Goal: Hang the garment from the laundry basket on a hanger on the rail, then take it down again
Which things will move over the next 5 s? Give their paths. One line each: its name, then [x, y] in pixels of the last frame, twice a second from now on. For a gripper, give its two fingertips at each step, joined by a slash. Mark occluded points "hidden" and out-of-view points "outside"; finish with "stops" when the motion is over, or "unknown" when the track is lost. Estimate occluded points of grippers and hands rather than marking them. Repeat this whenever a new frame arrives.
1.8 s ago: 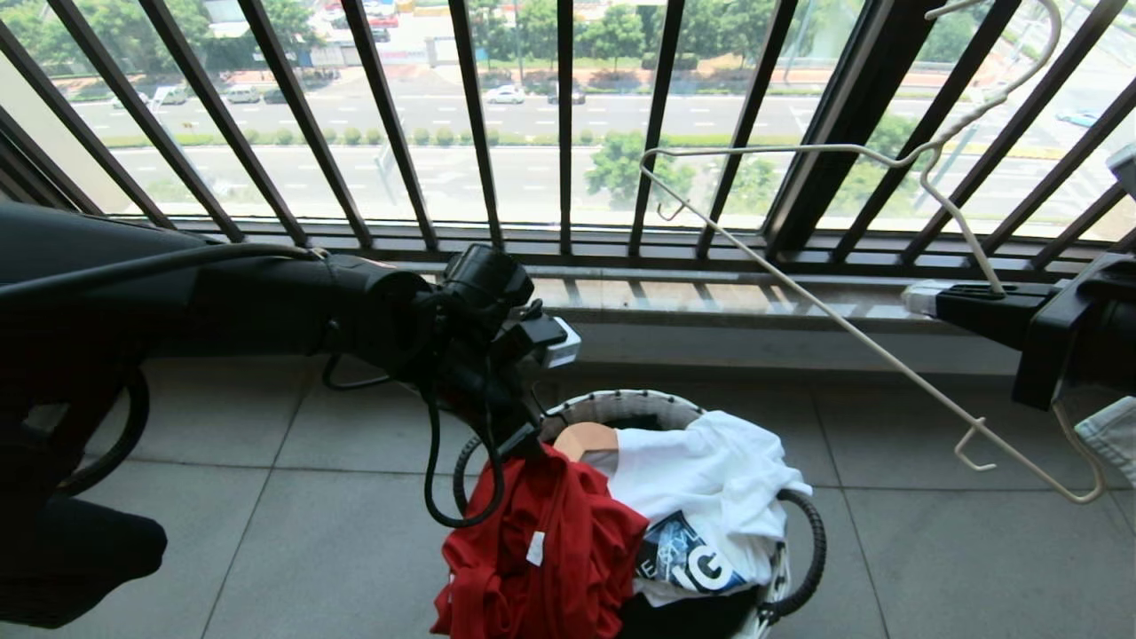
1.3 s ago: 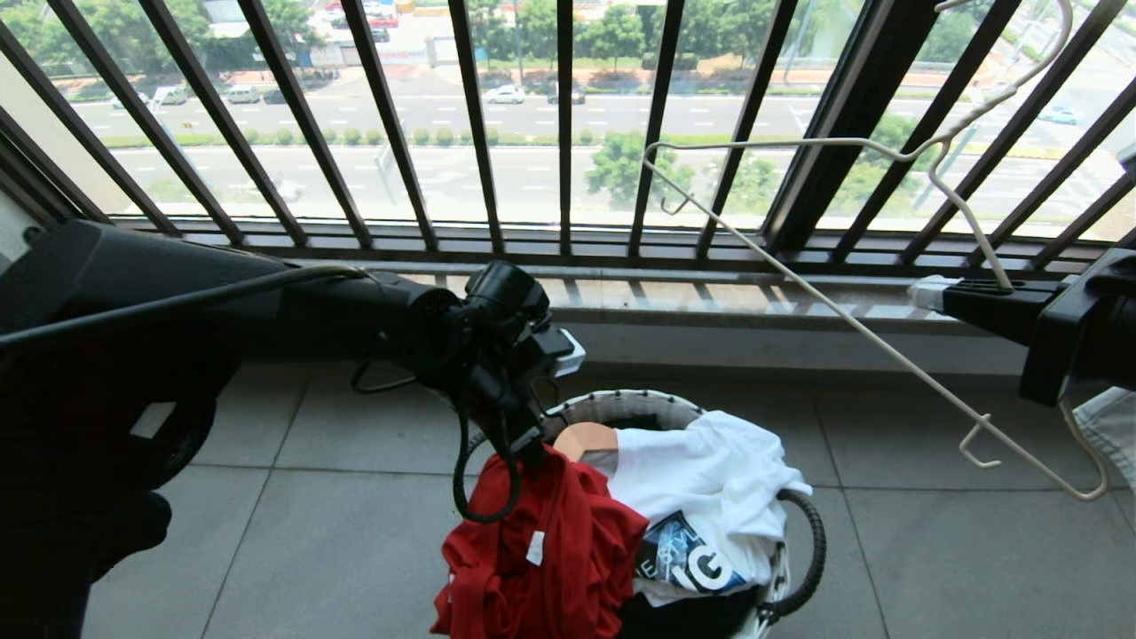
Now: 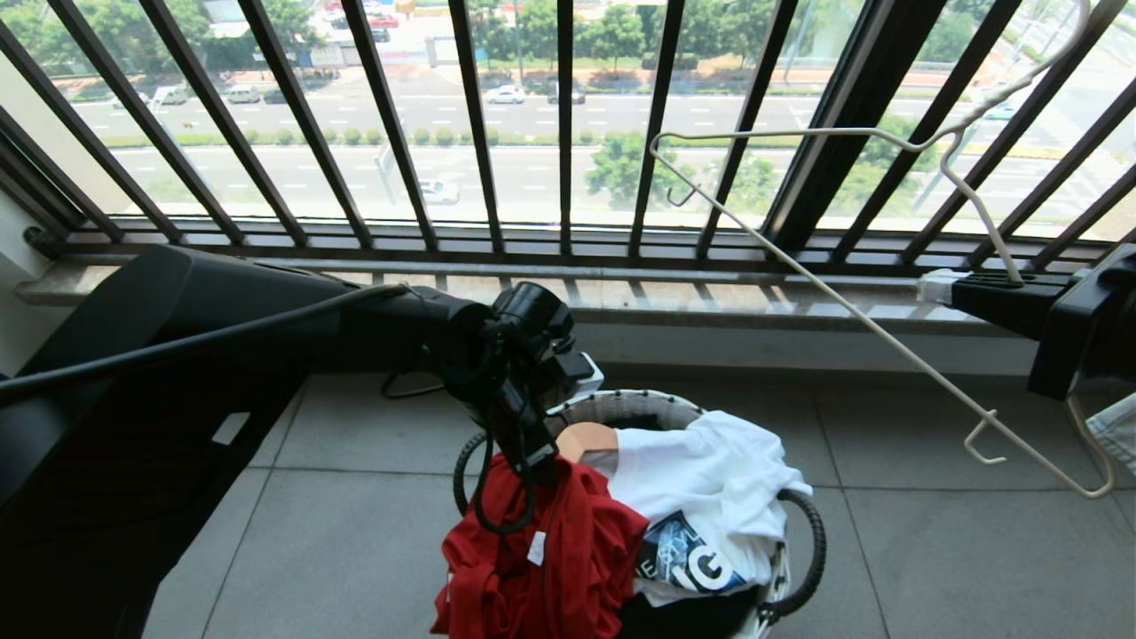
robot's left gripper: [522, 411]/[561, 478] [529, 425]/[550, 461] [524, 427]/[525, 429] [514, 411]/[516, 413] [509, 397]/[511, 398] [512, 396]/[515, 397] [518, 400]/[520, 401] stops

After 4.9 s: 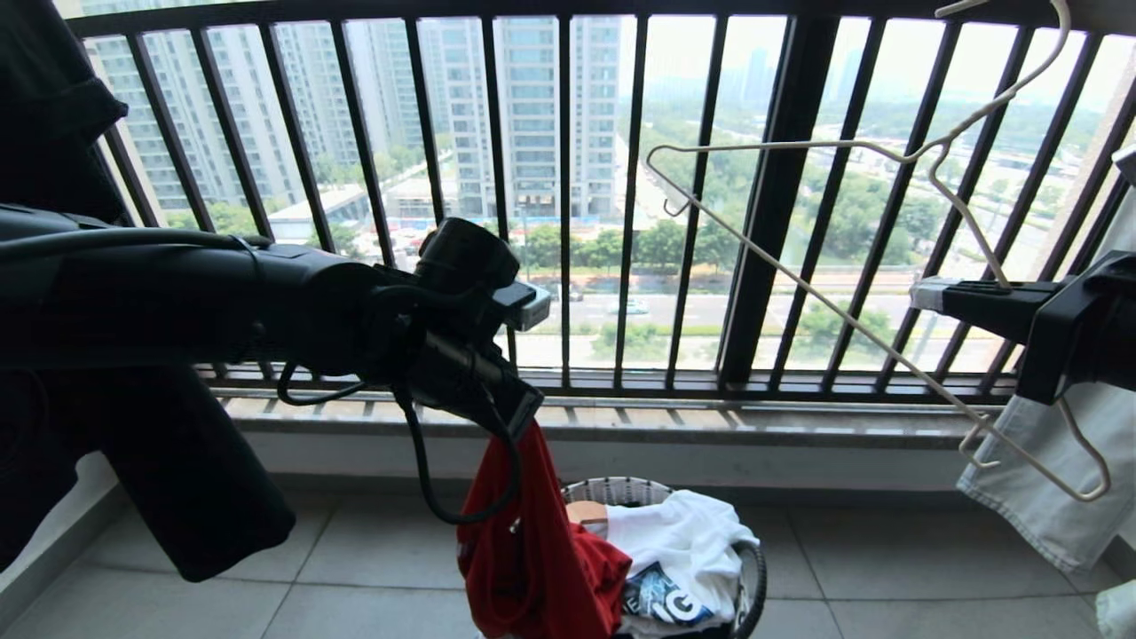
red printed T-shirt: [538, 543] [539, 533] [537, 523] [534, 515] [534, 515] [534, 514] [536, 510] [542, 507] [546, 505] [551, 501] [557, 497]
white wire hanger: [905, 234] [899, 245] [853, 343] [794, 440] [729, 448] [709, 440] [710, 422] [703, 412] [696, 425] [693, 415] [684, 402]
robot's left gripper: [520, 403]/[522, 405] [521, 391]/[523, 392] [502, 356]/[505, 358] [501, 351]/[503, 352] [501, 354]/[503, 355] [500, 350]/[502, 351] [498, 349]/[501, 350] [531, 353]/[533, 354] [547, 359]/[550, 360] [594, 369]/[597, 370] [618, 357]/[622, 357]
robot's right gripper: [915, 298]/[918, 296] [912, 303]/[916, 301] [899, 394]/[902, 391] [841, 490]/[843, 486] [772, 498]/[773, 494] [736, 476]/[739, 473] [741, 459]/[744, 457] [735, 445]/[738, 443] [724, 462]/[727, 460] [723, 454]/[726, 452] [724, 433]/[727, 431]

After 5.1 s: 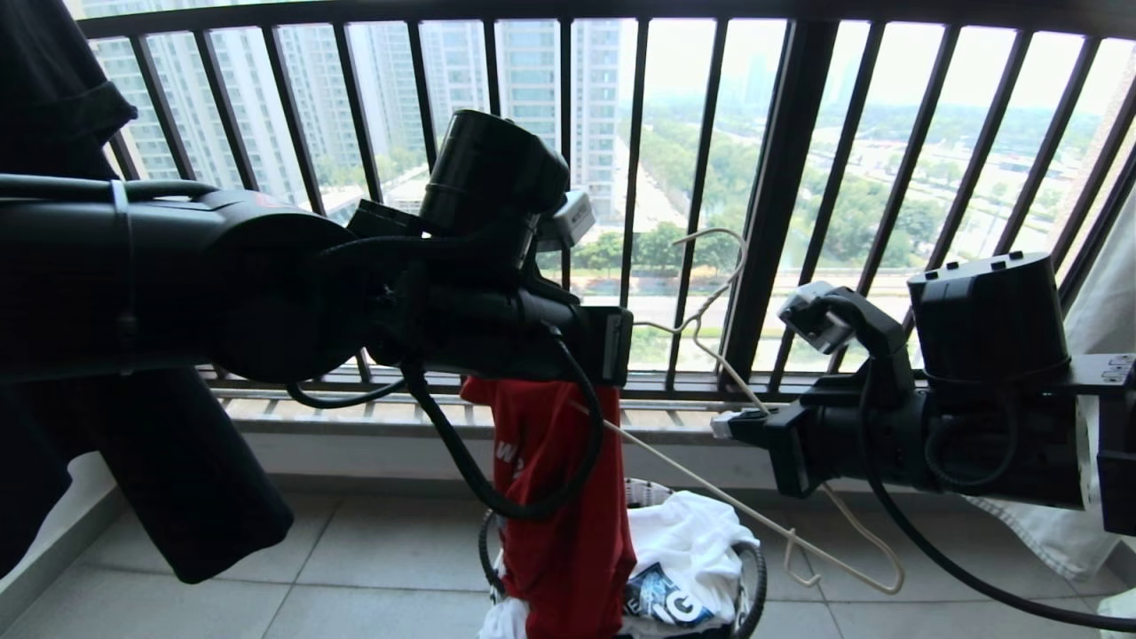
red printed T-shirt: [559, 495] [566, 489] [564, 479] [561, 469] [559, 462] [561, 468] [568, 478] [572, 481] [571, 478] [570, 475] [567, 467]
white wire hanger: [682, 399] [672, 396] [679, 390] [688, 383] [694, 378] [691, 380] [685, 390] [677, 384] [666, 369] [653, 368] [649, 369]
robot's left gripper: [627, 354]/[631, 354] [651, 342]/[655, 342] [625, 307]/[630, 307] [580, 280]/[583, 279] [535, 245]/[538, 244] [579, 272]/[583, 272] [624, 296]/[628, 295] [651, 307]/[655, 307] [657, 292]/[661, 292] [684, 286]/[689, 286] [714, 262]/[720, 261]
robot's right gripper: [721, 427]/[724, 425] [703, 421]/[706, 419] [698, 436]/[701, 434] [720, 418]/[723, 416] [727, 410]/[731, 408] [722, 415]/[725, 413] [720, 416]/[723, 415] [705, 416]/[708, 414] [689, 396]/[693, 395] [672, 402]/[675, 400] [668, 402]/[672, 400]

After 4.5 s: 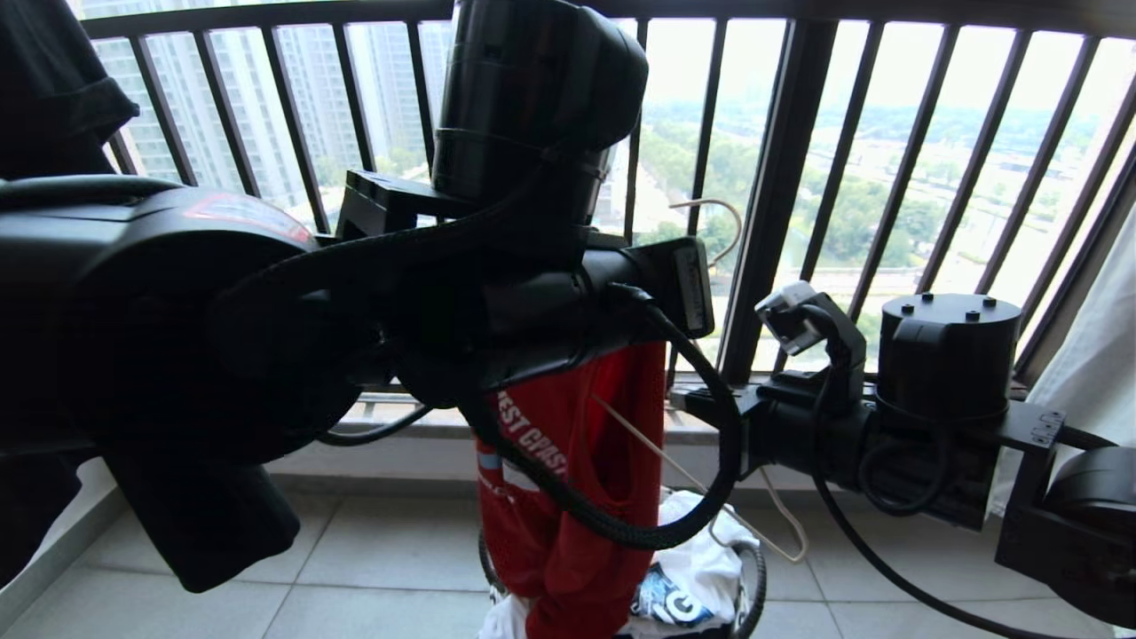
red printed T-shirt: [570, 476] [567, 468] [575, 460] [590, 430] [568, 401] [561, 398] [558, 399] [562, 408] [568, 407] stops
white wire hanger: [653, 367] [649, 369] [666, 344] [677, 344] [684, 340] [687, 336] [691, 331] [705, 309] [715, 297] [703, 311] [680, 341]
robot's left gripper: [680, 286]/[685, 285] [715, 260]/[721, 258] [690, 279]/[695, 279] [633, 188]/[637, 188] [560, 109]/[564, 109] [553, 114]/[558, 114] [561, 99]/[565, 100] [573, 141]/[577, 142] [608, 153]/[613, 154] [640, 161]/[644, 162] [640, 149]/[645, 149]
robot's right gripper: [673, 400]/[677, 399] [668, 403]/[671, 401] [683, 382]/[686, 380] [694, 384]/[697, 383] [711, 386]/[715, 384] [727, 366]/[730, 364] [714, 392]/[718, 389] [741, 353]/[745, 351] [757, 339]/[761, 337] [749, 348]/[753, 347] [710, 395]/[713, 392]

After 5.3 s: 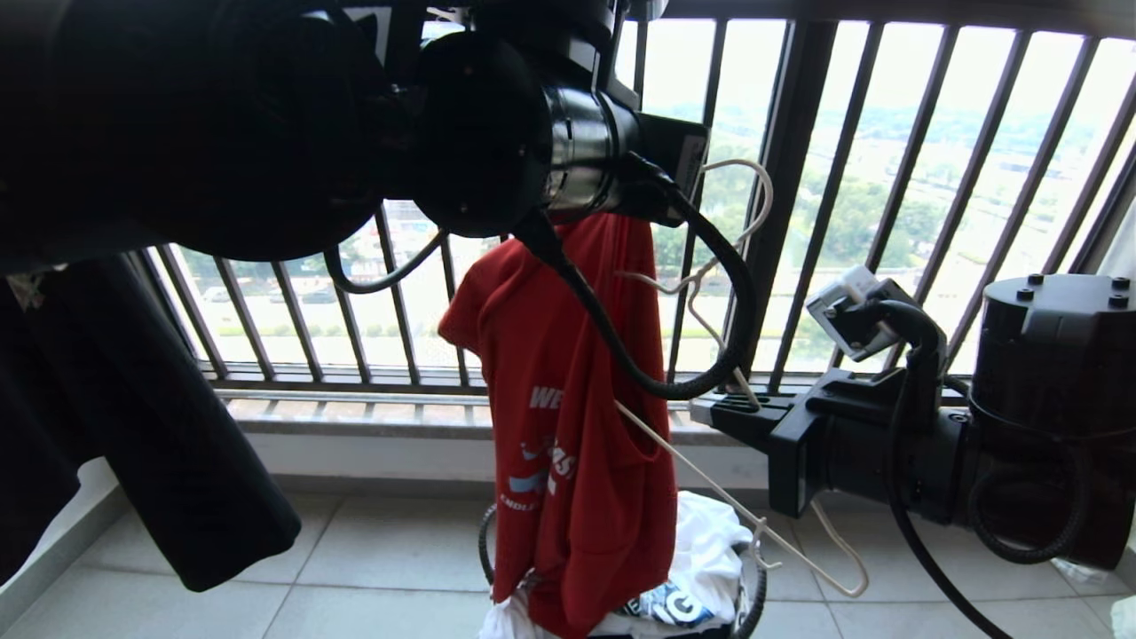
red printed T-shirt: [575, 419] [586, 434] [593, 449] [599, 453] [603, 451] [605, 442] [604, 438] stops
white wire hanger: [675, 359] [677, 355] [683, 358] [688, 353] [692, 343] [700, 331] [705, 334] [709, 341] [714, 348] stops
robot's left gripper: [649, 152]/[654, 153] [699, 194]/[704, 196] [731, 227]/[736, 229] [762, 253]/[768, 255] [724, 240]/[808, 273] [647, 251]/[783, 317] [507, 220]/[529, 228] [436, 308]/[440, 310] [398, 374]/[431, 402] [428, 330]/[493, 396] [437, 297]/[520, 367]
robot's right gripper: [695, 412]/[698, 410] [697, 405]/[701, 403] [699, 401]/[702, 399] [701, 396]/[705, 394] [710, 385]/[713, 382] [720, 373]/[723, 371] [727, 362]/[731, 360] [730, 377]/[732, 375] [713, 389]/[715, 388] [702, 395]/[705, 394] [702, 394]/[704, 393]

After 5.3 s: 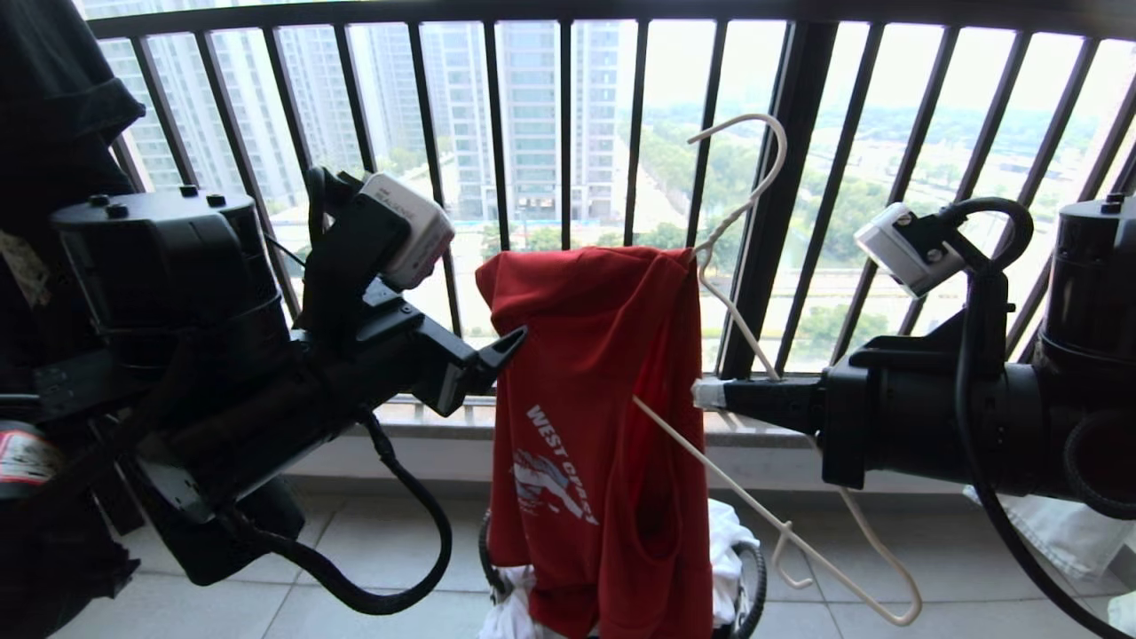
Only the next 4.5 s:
red printed T-shirt: [596, 435] [598, 430] [598, 426] [601, 424] [599, 427] [599, 426] [599, 424] [600, 423] [589, 420] [577, 420]
white wire hanger: [708, 351] [712, 345] [714, 343] [717, 339] [717, 344] [720, 342] [724, 339] [727, 336] [719, 346] [708, 356]
robot's left gripper: [431, 262]/[526, 325] [441, 241]/[541, 292] [458, 253]/[558, 306] [466, 251]/[568, 303] [457, 238]/[561, 286] [459, 242]/[562, 291] [473, 247]/[545, 281] [499, 258]/[503, 259] [478, 226]/[482, 227] [473, 198]/[477, 199]
robot's right gripper: [701, 395]/[703, 394] [706, 391]/[709, 390] [708, 390]/[710, 389] [711, 387]/[713, 386] [710, 395]/[712, 394] [715, 393]/[717, 391] [719, 391]/[721, 389] [720, 391]/[722, 389] [719, 405]/[721, 404] [709, 423]/[711, 421]

